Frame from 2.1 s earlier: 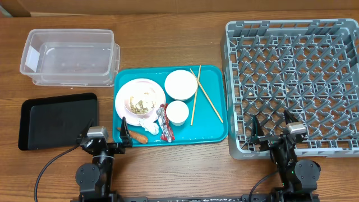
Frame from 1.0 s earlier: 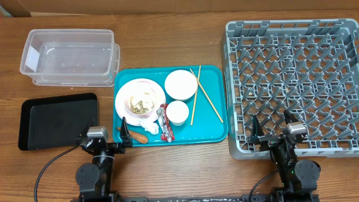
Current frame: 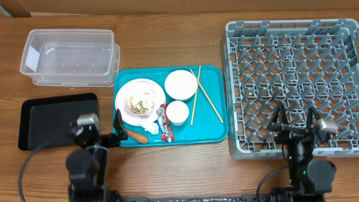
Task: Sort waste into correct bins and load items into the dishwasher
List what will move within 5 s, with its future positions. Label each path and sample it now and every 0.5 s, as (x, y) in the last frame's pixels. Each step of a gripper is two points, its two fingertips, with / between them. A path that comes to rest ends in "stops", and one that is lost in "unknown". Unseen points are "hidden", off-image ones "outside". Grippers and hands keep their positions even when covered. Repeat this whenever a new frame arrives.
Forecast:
white cup: (177, 112) (177, 112) (177, 112) (177, 112) (177, 112) (177, 112) (177, 112) (192, 103) (210, 92) (228, 82) (233, 80)
robot's left gripper: (88, 115)/(118, 110) (95, 108)/(124, 101) (101, 120)/(128, 108) (122, 131)/(148, 117) (159, 111)/(181, 106) (155, 107)/(174, 104) (163, 101)/(178, 100) (171, 111)/(173, 111) (180, 89)/(180, 89) (216, 79)/(216, 79) (231, 83)/(231, 83)
robot's right gripper: (279, 103)/(310, 107) (278, 87)/(310, 95) (275, 94)/(307, 103) (277, 100)/(309, 109) (277, 100)/(309, 109) (277, 100)/(309, 109) (277, 100)/(309, 109) (277, 100)/(309, 109) (296, 85)/(327, 100) (252, 88)/(260, 84) (246, 94)/(246, 84)

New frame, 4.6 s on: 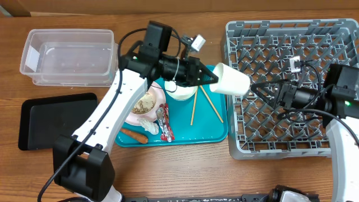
white cup: (230, 80) (234, 80) (238, 79) (242, 79) (288, 85) (334, 112) (346, 119) (344, 118) (347, 114) stops
robot's left gripper: (219, 80)/(219, 80) (231, 83)/(231, 83) (231, 82)/(231, 82) (212, 86)/(226, 83) (147, 79)/(165, 73) (122, 68)/(142, 63) (119, 68)/(139, 63) (127, 71)/(148, 67) (129, 79)/(150, 75) (105, 88)/(126, 81) (90, 94)/(112, 83)
robot's right gripper: (252, 88)/(258, 84) (245, 94)/(245, 84) (247, 92)/(245, 85) (244, 89)/(249, 84) (307, 83)/(323, 92) (343, 108)/(357, 123) (352, 110)/outside (344, 101)/outside (287, 51)/(306, 61) (195, 68)/(215, 66) (191, 87)/(202, 87)

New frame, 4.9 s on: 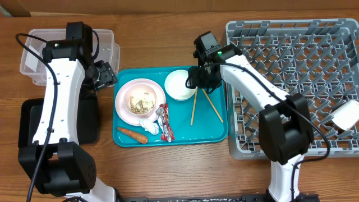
white bowl: (181, 85) (182, 78) (184, 72) hidden hidden (356, 52) (352, 52) (347, 53) hidden (341, 55) (340, 55)
robot's left gripper: (91, 94)/(112, 83) (90, 94)/(112, 83) (90, 94)/(112, 83) (90, 92)/(112, 81) (90, 89)/(111, 78) (90, 87)/(111, 76) (90, 87)/(112, 76) (90, 88)/(112, 76) (89, 89)/(112, 78) stops
robot's right gripper: (190, 85)/(203, 85) (197, 89)/(197, 89) (216, 53)/(216, 53) (350, 18)/(350, 18) outside outside (354, 61)/(355, 61) (321, 71)/(330, 74) (331, 48)/(338, 52) (356, 35)/outside (346, 58)/(351, 61)

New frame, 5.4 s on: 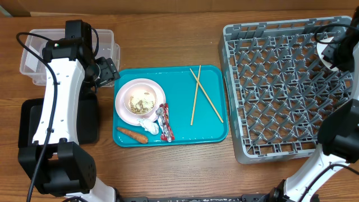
white bowl: (331, 53) (322, 55) (319, 53) stops
robot's right gripper: (331, 58)/(339, 63) (339, 41)/(351, 48) (310, 46)/(323, 52) (222, 60)/(236, 58) (196, 93)/(209, 90) (207, 103)/(209, 102) (218, 79)/(218, 79) (247, 88)/(247, 88) (239, 89)/(248, 88) (201, 72)/(214, 70) (196, 93)/(208, 93)

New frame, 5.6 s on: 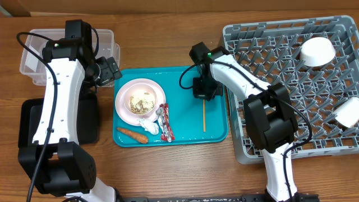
wooden chopstick: (204, 101) (226, 98) (248, 94) hidden hidden hidden hidden hidden hidden hidden hidden
red and silver wrapper: (165, 123) (165, 123) (165, 123) (165, 123) (165, 123) (165, 123) (165, 123) (165, 123) (155, 102) (121, 60) (93, 53)
robot's left gripper: (91, 90)/(117, 77) (92, 91)/(118, 78) (110, 92)/(138, 82) (136, 98)/(164, 92) (152, 110)/(181, 108) (156, 119)/(178, 114) (161, 117)/(173, 114) (161, 120)/(168, 118) (162, 104)/(162, 104) (110, 48)/(110, 48) (82, 49)/(86, 46)
robot's right gripper: (205, 99)/(205, 99) (223, 80)/(223, 80) (248, 91)/(248, 91) (243, 95)/(250, 95) (266, 73)/(277, 75) (265, 73)/(276, 75) (265, 74)/(276, 76) (265, 74)/(276, 76) (265, 75)/(276, 77) stops

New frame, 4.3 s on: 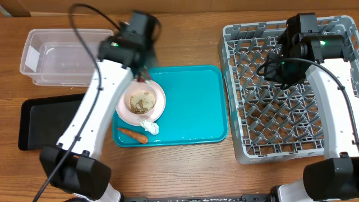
red and silver wrapper: (141, 67) (90, 49) (99, 58) (101, 60) stops
robot's left gripper: (138, 60)/(138, 60) (84, 45)/(84, 45) (89, 62)/(105, 54) (128, 103)/(150, 97) (142, 127)/(163, 120) (146, 128)/(159, 122) (147, 130)/(155, 127) (148, 133)/(149, 133) (122, 84)/(122, 84) (87, 54)/(88, 54) (93, 61)/(104, 56)

